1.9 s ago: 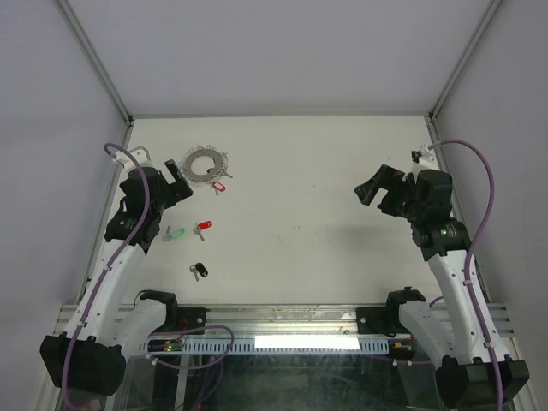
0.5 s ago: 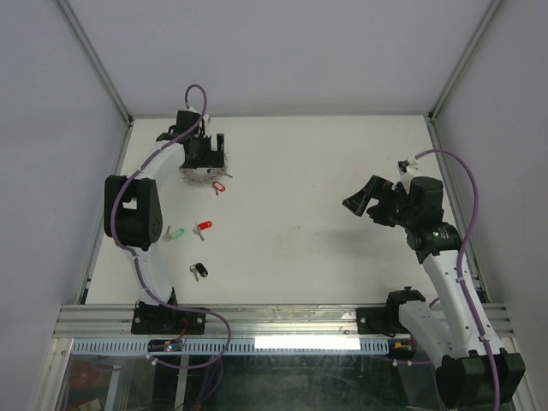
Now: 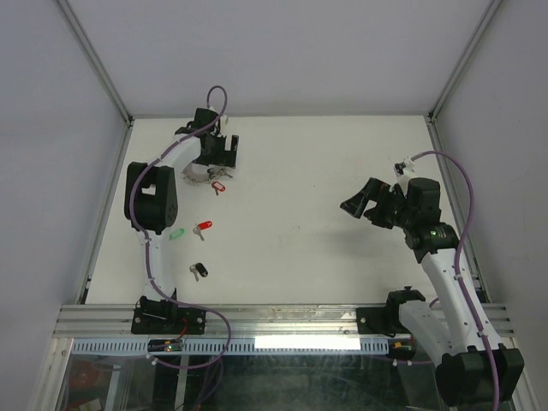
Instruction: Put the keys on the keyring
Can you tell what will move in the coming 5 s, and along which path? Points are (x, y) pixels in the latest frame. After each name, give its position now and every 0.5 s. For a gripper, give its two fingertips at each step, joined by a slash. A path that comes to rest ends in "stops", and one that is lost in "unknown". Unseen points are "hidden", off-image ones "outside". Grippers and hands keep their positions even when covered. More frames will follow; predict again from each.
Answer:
metal keyring disc with red tags: (204, 165) (204, 165) (208, 168) (239, 184) (271, 201) (297, 215) (298, 214) (298, 214) (298, 214) (293, 217) (287, 237)
robot's left gripper: (210, 165)/(235, 167) (213, 167)/(237, 170) (223, 171)/(247, 174) (257, 188)/(281, 195) (298, 211)/(321, 221) (306, 201)/(331, 212) (242, 191)/(270, 196) (215, 184)/(246, 186) (207, 189)/(239, 191) stops
robot's right gripper: (342, 204)/(364, 212) (341, 205)/(362, 213) (341, 205)/(362, 213) (342, 205)/(363, 213) (355, 202)/(377, 213) (358, 201)/(380, 214) (348, 213)/(368, 224) (317, 214)/(339, 216) (310, 216)/(330, 214) (307, 218)/(317, 214) (297, 231)/(306, 224)

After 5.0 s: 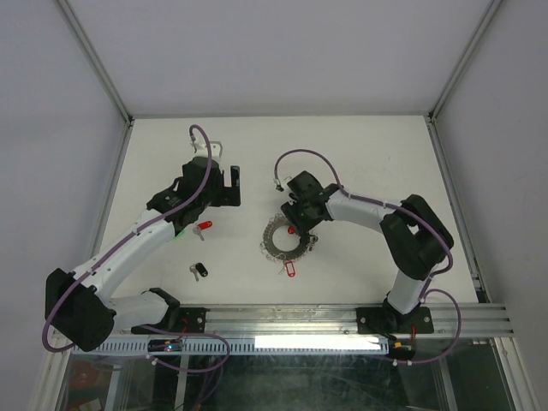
metal keyring disc with red tags: (287, 238) (287, 238) (287, 238) (287, 238) (287, 238) (287, 238) (286, 235) (292, 230) (296, 225) stops
robot's left gripper: (207, 191)/(238, 192) (208, 193)/(239, 195) (210, 194)/(241, 195) (214, 195)/(244, 196) (219, 196)/(247, 199) (222, 198)/(250, 202) (223, 197)/(251, 202) (232, 184)/(258, 190) (266, 201)/(289, 218) (275, 200)/(294, 225) (268, 188)/(294, 209)
robot's right gripper: (296, 231)/(306, 225) (304, 217)/(322, 212) (318, 238)/(326, 241) (307, 256)/(313, 259) (304, 256)/(308, 258) (302, 253)/(305, 254) (305, 250)/(305, 250) (307, 229)/(307, 229) (307, 215)/(307, 215) stops

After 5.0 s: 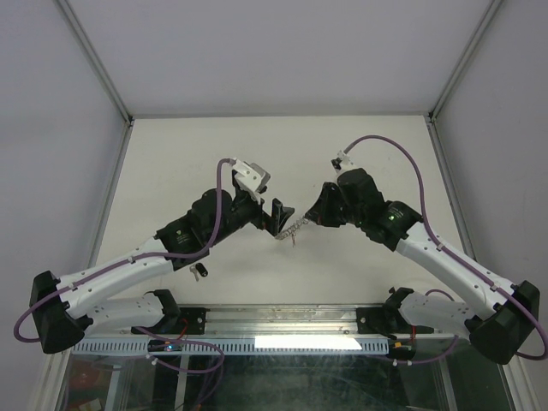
robot's left gripper: (268, 188)/(294, 209) (267, 192)/(292, 214) (268, 197)/(292, 220) (281, 212)/(300, 238) (289, 215)/(302, 235) (293, 216)/(303, 231) (295, 218)/(303, 229) (298, 221)/(301, 224) stops
robot's right gripper: (307, 214)/(307, 214) (308, 216)/(308, 216) (309, 215)/(309, 215) (308, 213)/(308, 213) (307, 214)/(307, 214) (305, 216)/(305, 216) (303, 215)/(303, 215) (303, 214)/(303, 214) (302, 212)/(303, 212) (307, 205)/(312, 205) (314, 207)/(318, 207)

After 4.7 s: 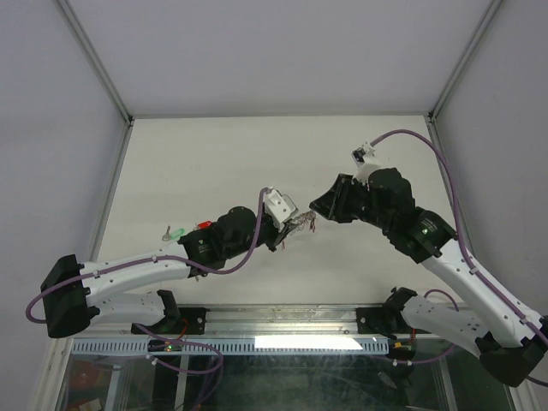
metal keyring disc with red tags: (296, 222) (296, 220) (291, 219) (284, 218) (283, 218) (283, 218) (283, 218) (283, 218) (283, 219) (289, 230) (293, 227)
robot's left gripper: (294, 222)/(296, 225) (294, 220)/(297, 222) (289, 212)/(291, 214) (286, 210)/(286, 210) (285, 210)/(286, 210) (285, 210)/(286, 210) (285, 210)/(286, 211) (285, 210)/(286, 211) (286, 210)/(287, 211) (285, 209)/(294, 219) (292, 214)/(304, 228)
robot's right gripper: (312, 203)/(317, 203) (311, 210)/(316, 209) (301, 215)/(305, 213) (307, 209)/(312, 209) (302, 208)/(309, 210) (297, 208)/(301, 210) (295, 205)/(297, 207) (292, 206)/(293, 207) (294, 206)/(294, 206) (297, 207)/(297, 207) (299, 206)/(299, 206)

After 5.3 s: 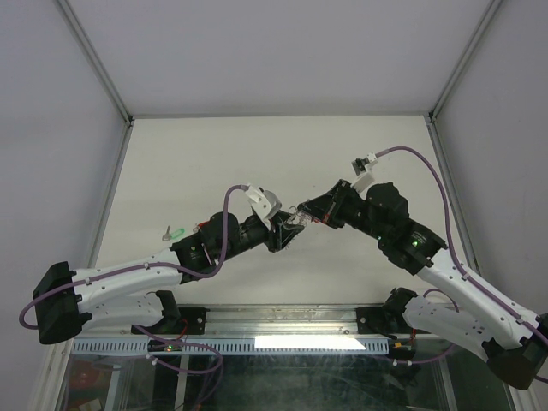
metal keyring disc with red tags: (293, 227) (292, 227) (293, 226) (297, 228) (300, 231) (305, 236) (303, 236) (306, 240) stops
robot's left gripper: (297, 217)/(303, 226) (295, 213)/(304, 224) (294, 211)/(304, 223) (286, 212)/(298, 233) (279, 217)/(293, 243) (281, 222)/(290, 241) (292, 224)/(299, 244) (297, 229)/(300, 241) (303, 232)/(305, 241) (304, 230)/(306, 239) (303, 225)/(305, 232)
robot's right gripper: (300, 205)/(300, 205) (299, 205)/(299, 205) (299, 205)/(299, 205) (303, 205)/(303, 205) (305, 209)/(305, 209) (305, 211)/(305, 211) (304, 214)/(304, 214) (305, 218)/(305, 218) (305, 219)/(305, 219) stops

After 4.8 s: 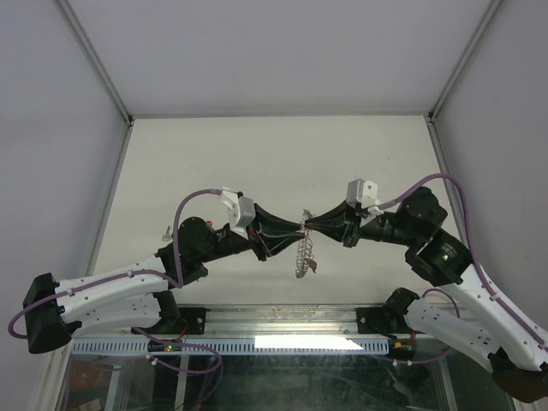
metal keyring disc with red tags: (305, 244) (305, 244) (305, 241) (305, 237) (302, 231) (298, 249) (295, 249) (292, 250) (291, 257) (289, 261) (293, 263)
robot's left gripper: (303, 227)/(305, 234) (303, 223)/(306, 232) (306, 225)/(306, 228) (304, 226)/(304, 227) (302, 226)/(303, 227) (298, 225)/(299, 227) (297, 229)/(297, 230) (294, 229)/(295, 230) (295, 239)/(295, 240) (298, 245)/(298, 247) (299, 246)/(299, 247)
robot's right gripper: (305, 222)/(305, 222) (305, 224)/(305, 224) (305, 224)/(305, 224) (305, 222)/(305, 222) (306, 219)/(306, 219) (307, 218)/(307, 218) (315, 219)/(318, 210) (309, 233)/(312, 220) (305, 241)/(306, 232) (302, 251)/(302, 242) (298, 254)/(298, 247)

